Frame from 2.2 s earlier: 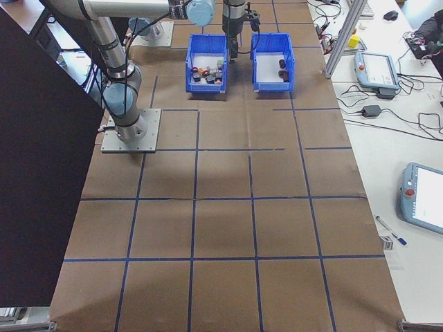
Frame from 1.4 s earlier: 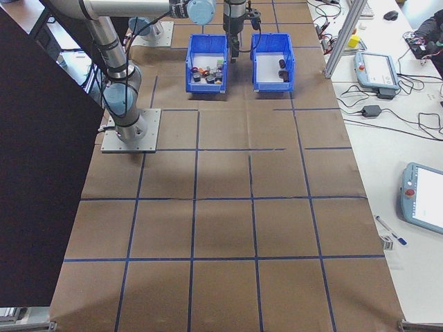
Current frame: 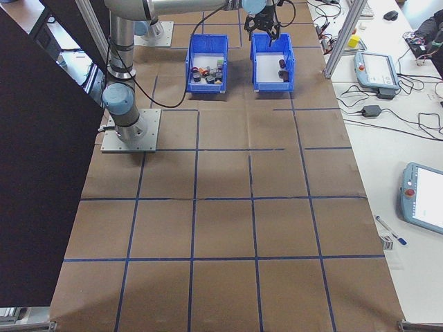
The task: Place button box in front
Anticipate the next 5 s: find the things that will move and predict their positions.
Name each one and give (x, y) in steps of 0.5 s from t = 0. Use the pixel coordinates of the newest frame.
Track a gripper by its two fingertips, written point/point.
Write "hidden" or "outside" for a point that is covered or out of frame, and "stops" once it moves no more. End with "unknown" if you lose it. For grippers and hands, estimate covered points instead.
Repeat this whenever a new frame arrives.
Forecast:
blue bin with colored buttons: (207, 64) (207, 64) (207, 64) (207, 64) (206, 64) (206, 64) (209, 61) (217, 55) (238, 54) (262, 56) (281, 58)
blue bin with dark cylinders: (273, 62) (273, 62) (273, 62) (273, 62) (275, 61) (276, 59) (285, 60) (301, 64) (297, 79) (284, 99) (273, 114)
right gripper: (250, 41)/(271, 46) (250, 42)/(270, 45) (249, 44)/(268, 45) (249, 45)/(267, 45) (252, 46)/(265, 46) (256, 47)/(262, 47) (263, 49)/(266, 49) (277, 52)/(280, 52) (272, 67)/(275, 67) (259, 86)/(262, 86) (247, 102)/(250, 102)
left gripper: outside outside outside (179, 48)/(196, 48) (181, 51)/(194, 51) (184, 54)/(191, 54) (189, 52)/(193, 52) (197, 45)/(200, 45) (216, 44)/(219, 44) (241, 45)/(243, 45) (259, 47)/(263, 47)

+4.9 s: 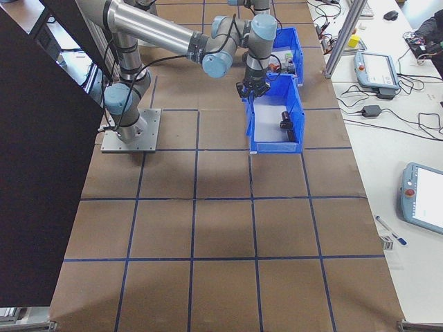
blue bin with colored buttons: (282, 57) (279, 61) (277, 65) stops
blue bin with dark cylinders: (275, 114) (265, 116) (255, 117) (246, 108) (238, 96) (229, 83) (224, 76) (220, 71) (217, 73) stops
right gripper: (249, 102)/(252, 102) (240, 103)/(242, 103) (230, 104)/(233, 104) (222, 96)/(224, 96) (213, 84)/(216, 84) (205, 72)/(208, 72) (201, 65)/(204, 65) (199, 60)/(201, 60) (195, 61)/(204, 61) (196, 59)/(210, 60) (200, 53)/(217, 56)
left gripper: (260, 46)/(262, 46) (258, 50)/(264, 50) (256, 55)/(265, 55) outside outside outside outside outside outside outside outside

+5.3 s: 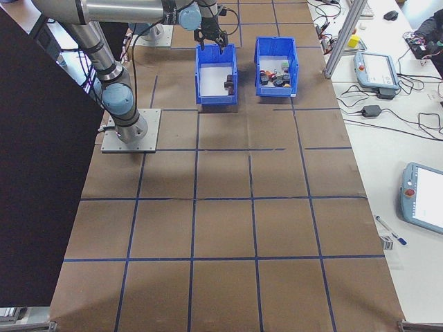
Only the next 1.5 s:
right gripper: (203, 50)/(221, 54) (216, 50)/(230, 58) (226, 52)/(233, 61) (234, 53)/(236, 63)

